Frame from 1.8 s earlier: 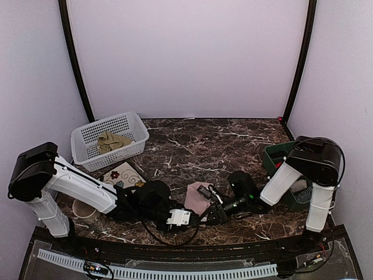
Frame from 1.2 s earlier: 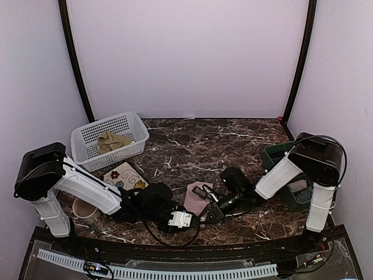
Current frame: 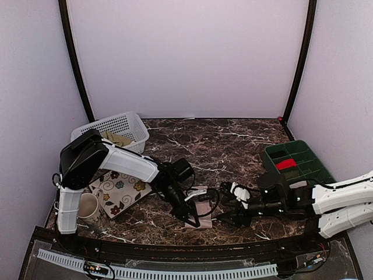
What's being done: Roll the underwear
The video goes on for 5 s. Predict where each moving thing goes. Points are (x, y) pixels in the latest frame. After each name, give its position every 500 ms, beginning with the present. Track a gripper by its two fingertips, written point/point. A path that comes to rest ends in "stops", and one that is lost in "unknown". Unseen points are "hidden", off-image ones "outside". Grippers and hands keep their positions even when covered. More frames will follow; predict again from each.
pink underwear: (198, 208) (198, 209) (197, 209) (197, 211) (197, 212) (196, 211) (195, 210) (195, 211) (195, 212) (194, 214) (193, 215)
robot's left gripper: (197, 224)/(197, 225) (195, 225)/(195, 225) (195, 224)/(194, 226) (183, 203)/(184, 208) (166, 184)/(169, 200) (182, 211)/(180, 228) (193, 219)/(191, 226) (192, 225)/(191, 229) (192, 223)/(192, 225) stops
robot's right gripper: (217, 217)/(222, 204) (204, 230)/(206, 215) (201, 228)/(202, 224) (201, 231)/(201, 229) (202, 227)/(202, 226) (200, 224)/(200, 224) (200, 222)/(201, 222) (206, 200)/(211, 192) (213, 223)/(217, 209) (198, 233)/(201, 218) (197, 227)/(197, 225)

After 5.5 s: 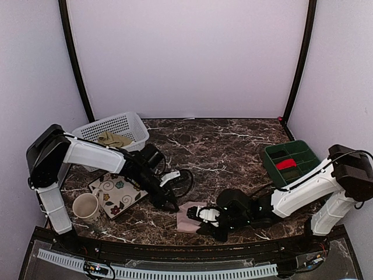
pink underwear: (192, 217) (189, 214) (187, 214) (187, 213) (188, 212) (189, 211) (188, 209) (188, 209) (188, 210) (187, 211) (186, 212)
robot's left gripper: (177, 202)/(178, 211) (158, 182)/(161, 197) (170, 211)/(169, 227) (183, 218)/(182, 228) (184, 219)/(183, 224) (185, 216)/(184, 220) (186, 215)/(185, 216) (185, 215)/(185, 216) (185, 215)/(185, 216) (181, 199)/(183, 205) (147, 129)/(158, 147)
robot's right gripper: (198, 231)/(198, 229) (193, 226)/(194, 225) (192, 224)/(193, 224) (193, 223)/(194, 223) (199, 201)/(203, 197) (223, 175)/(240, 160) (218, 205)/(225, 186) (199, 222)/(199, 206) (193, 221)/(193, 211) (191, 217)/(191, 215) (189, 219)/(189, 217)

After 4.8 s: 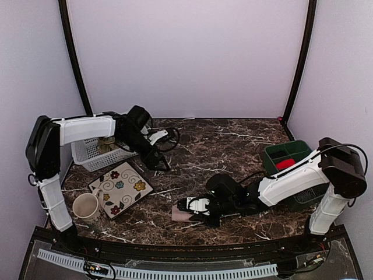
robot's left gripper: (162, 159)/(169, 171) (138, 124)/(152, 143) (166, 182)/(169, 206) (180, 208)/(178, 224) (184, 214)/(183, 219) (182, 211)/(181, 215) (183, 209)/(183, 211) stops
robot's right gripper: (191, 219)/(191, 217) (190, 218)/(190, 216) (189, 216)/(189, 215) (189, 216)/(189, 215) (191, 215)/(192, 211) (207, 197)/(214, 181) (204, 214)/(208, 197) (188, 220)/(190, 204) (188, 218)/(190, 205) (189, 215)/(191, 200) (188, 213)/(189, 208)

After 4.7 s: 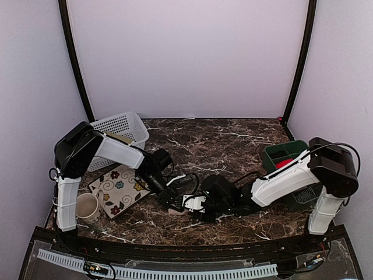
robot's left gripper: (182, 209)/(182, 211) (165, 164)/(168, 172) (165, 188)/(166, 201) (171, 203)/(170, 215) (174, 206)/(174, 211) (175, 203)/(175, 212) (175, 207)/(175, 210) stops
robot's right gripper: (189, 214)/(190, 207) (188, 214)/(188, 210) (186, 215)/(186, 211) (186, 214)/(186, 210) (186, 214)/(187, 210) (187, 213)/(187, 210) (189, 213)/(190, 207) (199, 212)/(202, 200) (195, 212)/(197, 198) (189, 214)/(190, 200) (183, 216)/(183, 204)

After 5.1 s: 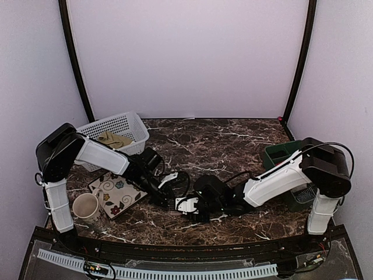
pink underwear: (184, 208) (185, 208) (185, 209) (185, 209) (225, 171) (267, 133) (310, 152) (320, 174) (319, 177) (317, 179) (316, 180)
robot's left gripper: (178, 207)/(178, 209) (178, 207)/(177, 209) (177, 207)/(177, 209) (168, 182)/(172, 196) (156, 137)/(169, 153) (151, 119)/(168, 132) (150, 123)/(168, 134) (151, 124)/(170, 135) (150, 126)/(169, 136) stops
robot's right gripper: (182, 215)/(183, 205) (183, 215)/(183, 208) (183, 215)/(183, 209) (193, 217)/(194, 212) (209, 175)/(213, 172) (265, 131)/(269, 132) (322, 149)/(326, 153) (327, 171)/(330, 173) (320, 172)/(323, 175) (315, 175)/(320, 180) (314, 167)/(325, 178)

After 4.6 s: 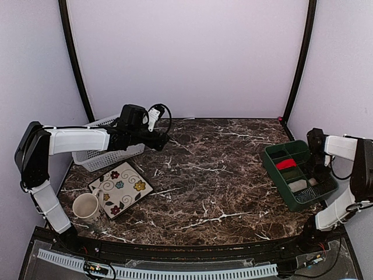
olive underwear with white waistband: (114, 143) (114, 143) (114, 143) (114, 143) (115, 142) (116, 140) (144, 118) (180, 125) (204, 164) (206, 167) (206, 167)
robot's left gripper: (151, 128)/(169, 138) (149, 124)/(167, 134) (115, 105)/(135, 107) (99, 133)/(116, 130) (109, 146)/(120, 145) (113, 135)/(114, 135) (124, 97)/(125, 97) (163, 113)/(179, 113) (157, 147)/(172, 151) (177, 165)/(187, 166) (181, 177)/(191, 176)
robot's right gripper: (314, 175)/(320, 181) (313, 160)/(326, 174) (299, 131)/(316, 146) (280, 120)/(298, 131) (274, 121)/(292, 130) (273, 120)/(290, 129) (271, 117)/(288, 126) (265, 124)/(281, 133) (243, 148)/(256, 153) (209, 163)/(222, 164) (202, 164)/(213, 164)

